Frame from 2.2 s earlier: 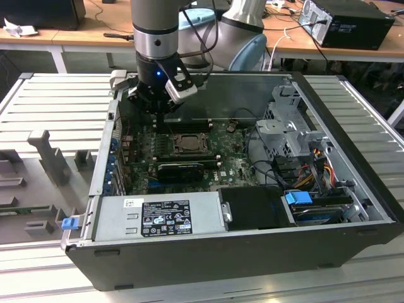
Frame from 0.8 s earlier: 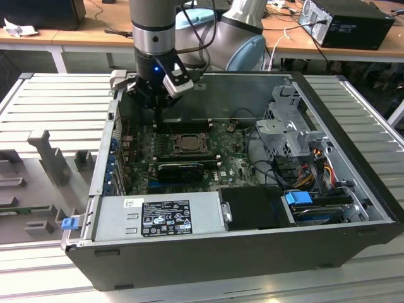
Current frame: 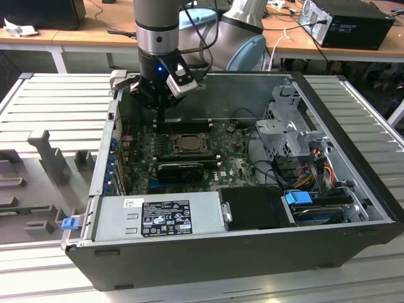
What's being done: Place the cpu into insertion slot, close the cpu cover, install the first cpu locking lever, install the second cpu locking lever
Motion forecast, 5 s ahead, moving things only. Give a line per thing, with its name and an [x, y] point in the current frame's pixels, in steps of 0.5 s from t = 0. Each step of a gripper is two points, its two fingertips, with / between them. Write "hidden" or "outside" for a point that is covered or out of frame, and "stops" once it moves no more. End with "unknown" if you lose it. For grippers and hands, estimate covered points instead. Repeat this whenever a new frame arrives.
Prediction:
metal CPU locking lever: [170, 128] [170, 127] [171, 127] [172, 126] [172, 126] [173, 126] [173, 126] [174, 126] [174, 126] [175, 126] [183, 128]
gripper: [161, 121]/[161, 121] [163, 121]/[162, 121] [164, 121]/[164, 121] [166, 121]/[166, 121] [167, 121]/[167, 121] [168, 121]/[168, 121] [169, 121]/[169, 121] [169, 121]/[169, 121] stops

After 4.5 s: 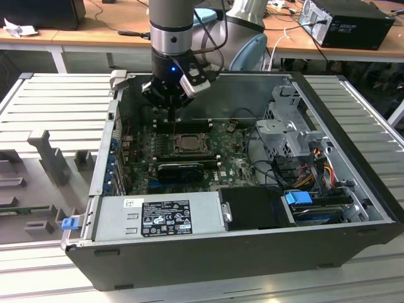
metal CPU locking lever: [175, 126] [183, 128] [187, 129] stops
gripper: [171, 121]/[171, 121] [173, 121]/[172, 121] [175, 121]/[175, 121] [178, 121]/[178, 121] [180, 121]/[180, 121] [182, 121]/[181, 121] [183, 121]/[183, 121] [185, 121]/[185, 121] [185, 122]/[185, 122] stops

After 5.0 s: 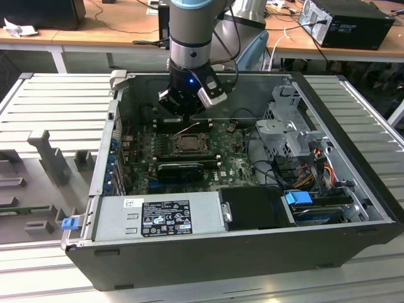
gripper: [185, 125]/[185, 125] [185, 124]/[185, 124] [187, 126]/[187, 126] [188, 129]/[188, 129] [189, 127]/[188, 127] [193, 127]/[193, 127] [195, 128]/[195, 128] [195, 130]/[195, 130] [196, 130]/[196, 130] stops

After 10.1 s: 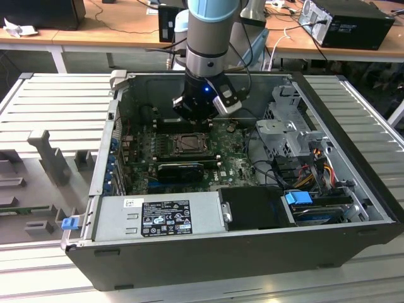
gripper: [197, 131]/[197, 131] [197, 131]/[197, 131] [197, 132]/[197, 132] [197, 132]/[197, 132] [197, 133]/[197, 133] [198, 134]/[197, 134] [198, 131]/[198, 131] [198, 128]/[198, 128] [199, 133]/[198, 133] [199, 137]/[199, 137] [200, 140]/[199, 140]

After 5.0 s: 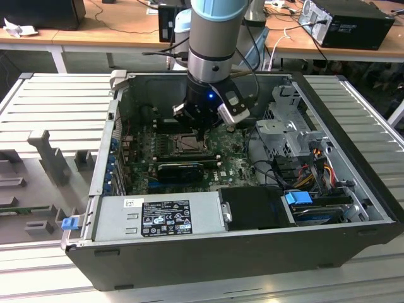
gripper: [200, 140]/[199, 140] [199, 140]/[199, 140] [200, 144]/[200, 144] [200, 146]/[200, 146] [200, 147]/[200, 147] [195, 146]/[195, 146] [186, 149]/[186, 149] [183, 150]/[183, 150] [179, 151]/[179, 151] [179, 153]/[178, 153] [176, 153]/[176, 153]

